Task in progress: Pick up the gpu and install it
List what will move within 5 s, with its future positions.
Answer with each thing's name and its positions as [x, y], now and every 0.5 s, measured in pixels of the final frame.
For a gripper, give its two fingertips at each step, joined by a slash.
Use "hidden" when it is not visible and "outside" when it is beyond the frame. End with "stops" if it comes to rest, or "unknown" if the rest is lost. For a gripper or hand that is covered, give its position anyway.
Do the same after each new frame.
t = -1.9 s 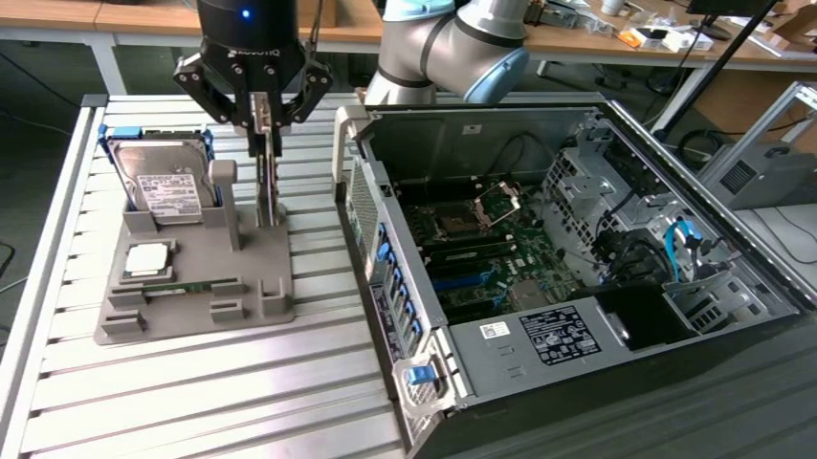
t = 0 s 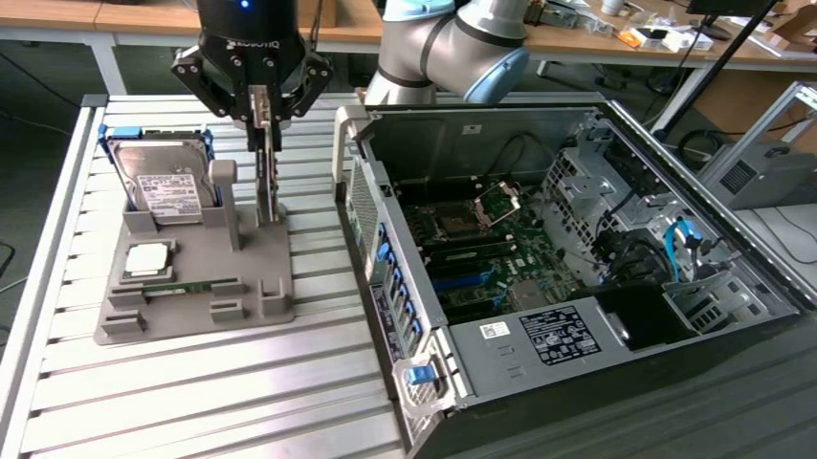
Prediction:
graphics card: [266, 157] [265, 154] [264, 152] [264, 150] [264, 149] [264, 147] [264, 146] [264, 145] [264, 143] stops
gripper: [274, 144]/[256, 145] [274, 140]/[256, 140] [273, 138]/[256, 138] [273, 137]/[255, 137] [273, 136]/[255, 136] [273, 135]/[255, 135] [273, 134]/[255, 134] [273, 132]/[255, 132] stops

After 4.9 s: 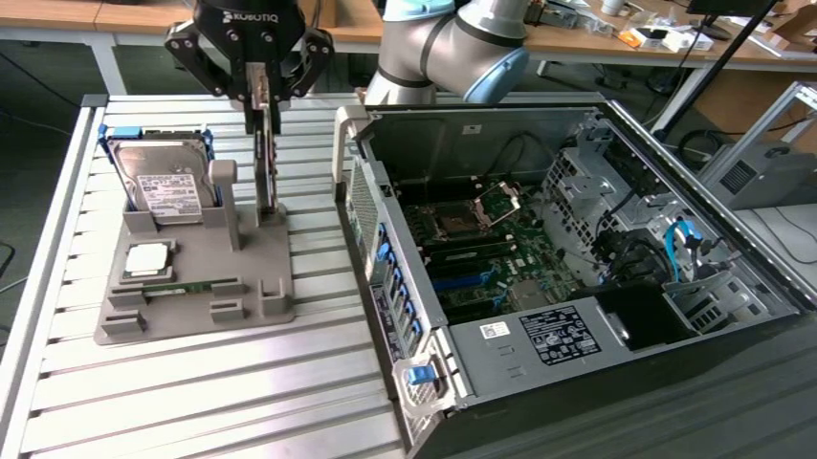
graphics card: [263, 139] [263, 136] [263, 134] [263, 131] [262, 129] [262, 129] [263, 129] [267, 129] [273, 129] [280, 128] [286, 128]
gripper: [273, 127]/[254, 127] [273, 124]/[254, 124] [272, 122]/[254, 122] [272, 119]/[254, 119] [272, 118]/[253, 118] [272, 118]/[253, 118] [272, 118]/[254, 118] [276, 118]/[257, 118] [282, 117]/[263, 117] [288, 117]/[270, 117] [295, 117]/[276, 117]

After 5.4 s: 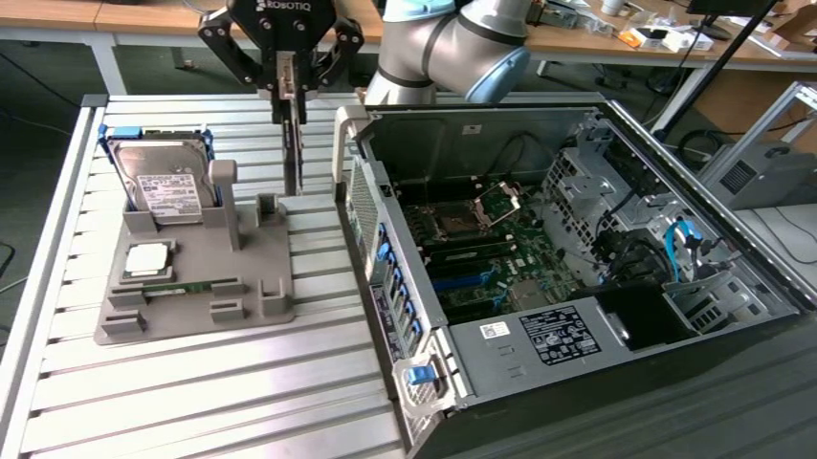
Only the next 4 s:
graphics card: [291, 128] [299, 128] [307, 128] [315, 128] [319, 128] [322, 129] [325, 129] stops
gripper: [299, 117]/[280, 117] [306, 117]/[288, 117] [313, 117]/[295, 117] [319, 116]/[302, 116] [326, 117]/[309, 116] [328, 117]/[310, 117] [330, 118]/[312, 118] stops

